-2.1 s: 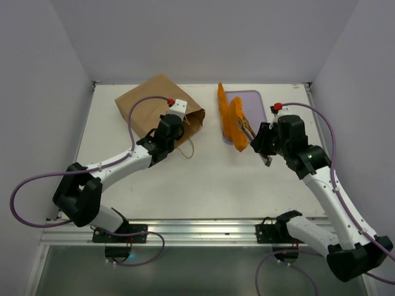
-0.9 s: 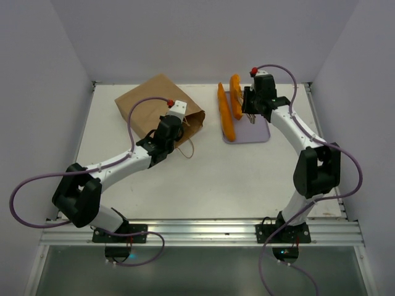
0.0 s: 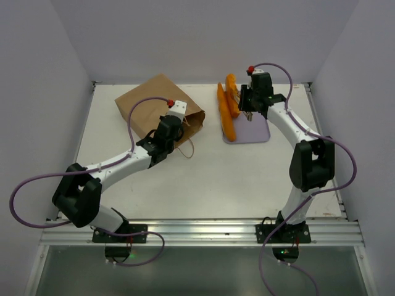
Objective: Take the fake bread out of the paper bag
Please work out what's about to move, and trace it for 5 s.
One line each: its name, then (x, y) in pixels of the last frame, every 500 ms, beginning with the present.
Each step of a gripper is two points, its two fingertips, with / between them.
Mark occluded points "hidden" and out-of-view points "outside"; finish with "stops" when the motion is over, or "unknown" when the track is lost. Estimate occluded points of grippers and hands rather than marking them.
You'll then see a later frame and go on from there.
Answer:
brown paper bag: (160, 113) (160, 113) (160, 113) (160, 113) (159, 113) (159, 113) (159, 114) (159, 115) (166, 118) stops
metal tongs: (243, 105) (241, 104) (239, 105) (235, 125) (233, 148) (222, 150) (209, 152) (199, 150) (194, 146) (189, 144) (183, 141)
robot's left gripper: (170, 125)/(170, 125) (170, 125)/(170, 125) (170, 125)/(170, 125) (170, 125)/(170, 125) (168, 125)/(168, 125) (167, 125)/(167, 125) (166, 124)/(166, 124) (167, 121)/(167, 121) (179, 123)/(179, 123) stops
robot's right gripper: (240, 106)/(246, 106) (235, 105)/(245, 105) (235, 106)/(245, 106) (232, 126)/(243, 125) (230, 151)/(240, 149) (223, 156)/(231, 153) (205, 156)/(214, 154) (195, 155)/(204, 153) (189, 151)/(198, 149) (185, 151)/(193, 149) (179, 150)/(187, 148)

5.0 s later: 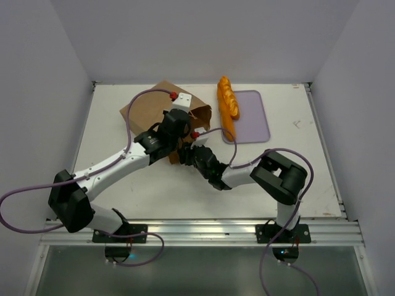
small bread slice: hidden hidden hidden hidden hidden hidden hidden hidden (191, 129) (219, 131) (246, 127)
metal tongs: (183, 141) (180, 137) (180, 137) (178, 135) (177, 132) (177, 132) (182, 136) (189, 144) (208, 157) (235, 163) (252, 155)
robot's right gripper: (178, 149)/(186, 147) (178, 147)/(186, 145) (179, 148)/(188, 146) (177, 147)/(186, 144) (179, 143)/(186, 141) (179, 142)/(184, 141) (184, 145)/(189, 144) (188, 150)/(193, 149) (206, 160)/(211, 159) (234, 169)/(239, 167) (252, 165)/(258, 164)

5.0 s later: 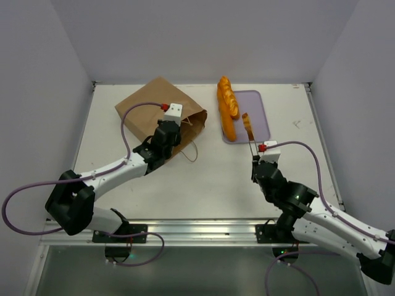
small bread slice: (248, 126) (248, 125) (237, 129) stops
metal tongs: (254, 154) (252, 148) (243, 150) (242, 150) (243, 150) (241, 153) (224, 163) (202, 163) (182, 157) (173, 155) (171, 153)
robot's left gripper: (173, 127)/(173, 127) (172, 127)/(172, 127) (172, 126)/(172, 126) (172, 126)/(172, 126) (172, 127)/(172, 127) (172, 127)/(172, 127) (172, 128)/(172, 128) (166, 126)/(166, 126) stops
robot's right gripper: (254, 164)/(260, 163) (252, 158)/(258, 157) (242, 157)/(247, 157) (240, 157)/(248, 155) (240, 155)/(249, 154) (238, 155)/(248, 153) (222, 168)/(231, 165) (199, 173)/(207, 169) (178, 164)/(186, 161) (170, 162)/(177, 161) (167, 158)/(173, 159)

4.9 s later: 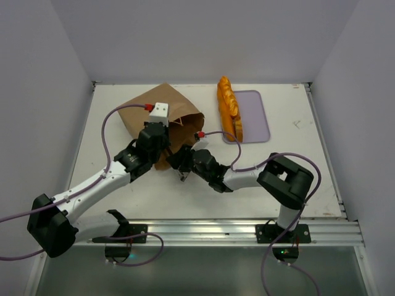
metal tongs: (172, 154) (170, 151) (168, 148) (167, 144) (167, 142) (167, 143) (167, 143) (167, 142) (164, 136) stops
robot's right gripper: (167, 158)/(173, 159) (168, 156)/(174, 159) (166, 151)/(171, 154) (165, 144)/(170, 148) (164, 143)/(170, 147) (166, 145)/(172, 148) (166, 145)/(172, 148) (166, 145)/(172, 148) (158, 137)/(165, 140) (160, 141)/(166, 144) (159, 143)/(165, 146)

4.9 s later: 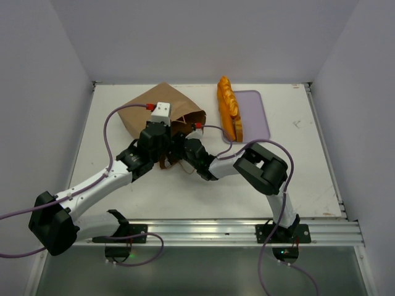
ring-shaped bread: hidden hidden hidden hidden (169, 131) (170, 131) (173, 131) (180, 131) (201, 132) (217, 119) (238, 101)
metal tongs: (164, 138) (165, 141) (171, 144) (176, 147) (186, 148) (191, 148) (196, 150) (206, 153) (224, 156) (235, 145) (246, 126)
robot's right gripper: (159, 143)/(165, 146) (160, 145)/(163, 147) (170, 147)/(174, 149) (175, 149)/(178, 150) (186, 148)/(189, 150) (192, 149)/(195, 151) (196, 151)/(198, 153) (207, 155)/(209, 157) (224, 162)/(228, 163) (234, 149)/(239, 150) (243, 130)/(250, 131)

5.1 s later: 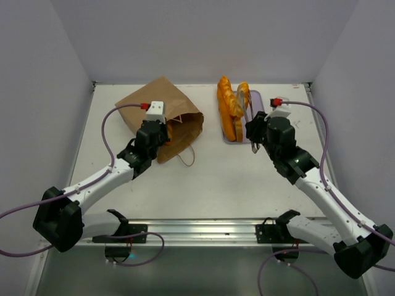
ring-shaped bread: (243, 97) (245, 89) (238, 89) (238, 91) (238, 95) (246, 98) (249, 99) stops
metal tongs: (249, 121) (249, 109) (242, 105) (241, 105) (239, 104) (238, 105) (233, 119) (223, 144) (205, 159) (190, 157) (180, 150)
robot's right gripper: (248, 123)/(254, 124) (247, 109)/(254, 110) (240, 105)/(247, 105) (239, 107)/(245, 106) (237, 106)/(246, 105) (235, 105)/(245, 105) (227, 125)/(237, 124) (220, 152)/(229, 149) (203, 168)/(212, 164) (188, 164)/(198, 161) (176, 155)/(187, 152)

